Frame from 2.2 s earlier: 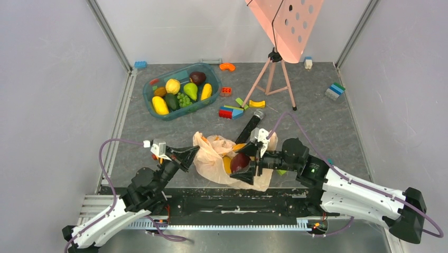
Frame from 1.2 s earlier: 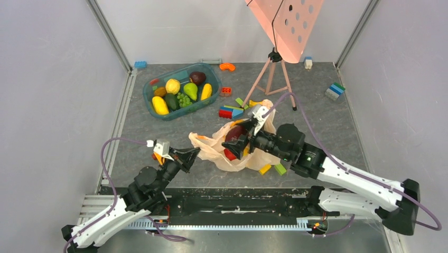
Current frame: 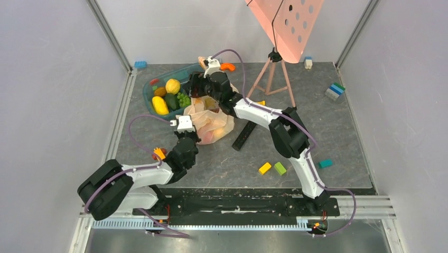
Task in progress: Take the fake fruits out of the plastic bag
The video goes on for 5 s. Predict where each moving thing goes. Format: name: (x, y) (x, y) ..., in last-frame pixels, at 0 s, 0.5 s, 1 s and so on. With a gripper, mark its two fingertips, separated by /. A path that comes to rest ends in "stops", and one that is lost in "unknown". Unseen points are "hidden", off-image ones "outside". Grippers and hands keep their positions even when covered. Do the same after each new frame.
robot's right gripper: (184, 86)/(199, 83) (187, 87)/(202, 84) (188, 86)/(203, 82) (189, 83)/(203, 79) (191, 85)/(205, 82) (192, 84)/(206, 80) (196, 83)/(210, 79) (199, 94)/(211, 88) (196, 94)/(208, 86) (189, 92)/(202, 82) (190, 97)/(204, 85)

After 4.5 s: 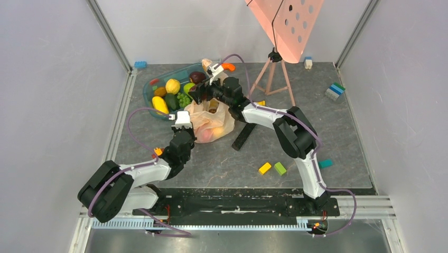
translucent peach plastic bag: (211, 116) (211, 116) (211, 117) (211, 115) (211, 114) (213, 114) (216, 111) (221, 116) (226, 123) (230, 126) (231, 127)
dark red fruit: (197, 92) (196, 91) (195, 89) (191, 78) (188, 73) (191, 82) (197, 90) (199, 94) stops
yellow-orange fruit: (218, 131) (217, 131) (217, 131) (217, 130) (218, 130) hidden hidden hidden hidden (228, 135) (229, 135)
red grape bunch: (213, 111) (213, 111) (213, 111) (213, 111) (213, 111) (216, 110) (220, 108) (227, 115) (233, 121) (239, 124) (239, 125)
black microphone: (246, 132) (246, 132) (246, 132) (246, 132) (246, 132) (246, 132) (246, 132) (246, 132) hidden hidden (271, 148)
robot's left gripper: (188, 122)/(188, 122) (188, 122)/(188, 122) (189, 122)/(189, 122) (188, 123)/(188, 123) (190, 123)/(190, 123) (191, 123)/(191, 123) (195, 121)/(195, 121) (203, 126)/(203, 126) (200, 130)/(200, 130) stops
robot's right gripper: (189, 92)/(202, 82) (190, 97)/(203, 85) (194, 98)/(204, 90) (190, 90)/(200, 82) (185, 79)/(194, 75) (186, 86)/(200, 79) (193, 78)/(207, 67) (211, 95)/(223, 83) (222, 135)/(223, 122) (240, 164)/(244, 151) (244, 137)/(256, 121)

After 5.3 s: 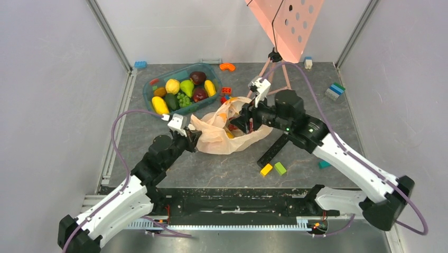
translucent peach plastic bag: (231, 129) (237, 142) (235, 144) (236, 145) stops
red grape bunch: (239, 126) (246, 137) (246, 135) hidden hidden hidden hidden (245, 135) (244, 134) (243, 133) (242, 131)
robot's left gripper: (201, 131)/(201, 131) (196, 142)/(196, 142) (199, 149)/(199, 149) (202, 149)/(202, 149) (202, 149)/(202, 149) (199, 150)/(204, 152) (191, 146)/(204, 146) (195, 139)/(206, 143) (213, 119)/(226, 129) (229, 125)/(240, 140) (230, 121)/(230, 121)
robot's right gripper: (231, 120)/(240, 112) (259, 146)/(268, 141) (251, 149)/(262, 141) (228, 151)/(237, 141) (228, 160)/(233, 155) (225, 179)/(229, 173) (225, 166)/(231, 159) (234, 152)/(238, 150) (242, 150)/(245, 149) (242, 152)/(245, 150) (240, 158)/(240, 157)

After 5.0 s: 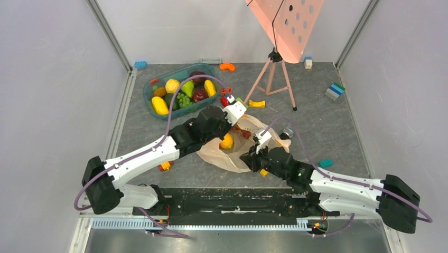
translucent peach plastic bag: (239, 145) (234, 147) (230, 150) (231, 153) (224, 158) (221, 161) (221, 158) (220, 154) (216, 152) (212, 150) (209, 148)
yellow-orange fruit: (227, 141) hidden hidden (219, 150) (216, 149) (214, 148) (215, 146) (212, 143) (207, 142) hidden hidden
red grape bunch: (242, 131) hidden (231, 135) (232, 139) (229, 142) (224, 141) (221, 139) hidden hidden hidden hidden
robot's left gripper: (229, 122)/(229, 122) (222, 112)/(222, 112) (224, 118)/(224, 118) (226, 122)/(226, 122) (223, 125)/(223, 125) (215, 129)/(215, 129) (211, 129)/(211, 129) (210, 130)/(210, 130) (204, 133)/(204, 133) (200, 134)/(200, 134) (198, 135)/(198, 135)
robot's right gripper: (240, 157)/(241, 156) (242, 172)/(242, 172) (234, 156)/(234, 155) (203, 182)/(203, 182) (196, 187)/(196, 186) (214, 164)/(217, 161) (209, 158)/(219, 150) (204, 152)/(218, 143) (200, 152)/(212, 142) (196, 150)/(209, 139) (189, 146)/(201, 135)

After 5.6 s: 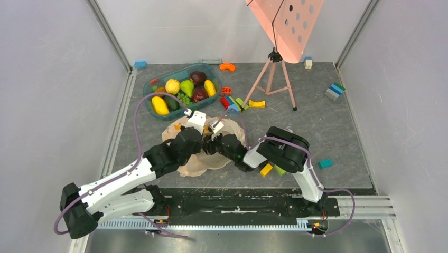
translucent peach plastic bag: (204, 146) (212, 148) (226, 151) (225, 153) (217, 152) (211, 149) (210, 149) (213, 150) (219, 150) (221, 153) (220, 157)
bright red apple: hidden hidden hidden (210, 160) (206, 160) (202, 158) (202, 157) (204, 155) (212, 158) (211, 164) (211, 167)
yellow-orange fruit: hidden hidden hidden (212, 150) (206, 149) (200, 148) hidden hidden (216, 151) stops
robot's left gripper: (197, 135)/(197, 135) (205, 136)/(205, 136) (234, 138)/(234, 138) (213, 143)/(213, 143) (193, 151)/(193, 151) (184, 149)/(184, 149) (179, 150)/(179, 150) (189, 148)/(189, 148) (202, 149)/(202, 149) stops
robot's right gripper: (199, 142)/(203, 138) (217, 144)/(220, 142) (238, 143)/(242, 140) (230, 156)/(235, 149) (219, 161)/(225, 149) (209, 161)/(214, 149) (209, 177)/(210, 170) (214, 180)/(216, 173) (219, 162)/(223, 155) (204, 171)/(207, 165) (202, 195)/(204, 188)

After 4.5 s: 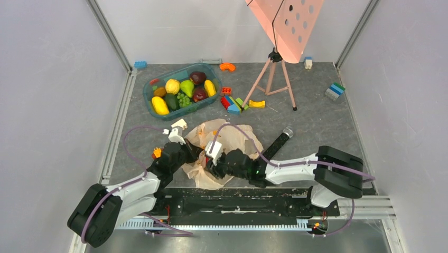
translucent peach plastic bag: (221, 152) (220, 156) (219, 159) stops
bright red apple: (211, 163) (211, 167) (211, 168) (211, 168) (210, 169) (208, 166) (205, 158) (201, 141) (201, 117) (202, 93) (203, 85)
robot's right gripper: (204, 168)/(207, 162) (202, 196)/(204, 188) (209, 168)/(211, 164) (208, 174)/(214, 161) (205, 174)/(213, 161) (206, 172)/(214, 160) (208, 167)/(215, 154) (198, 148)/(206, 136) (194, 110)/(203, 100) (196, 94)/(205, 85) (201, 86)/(211, 79)

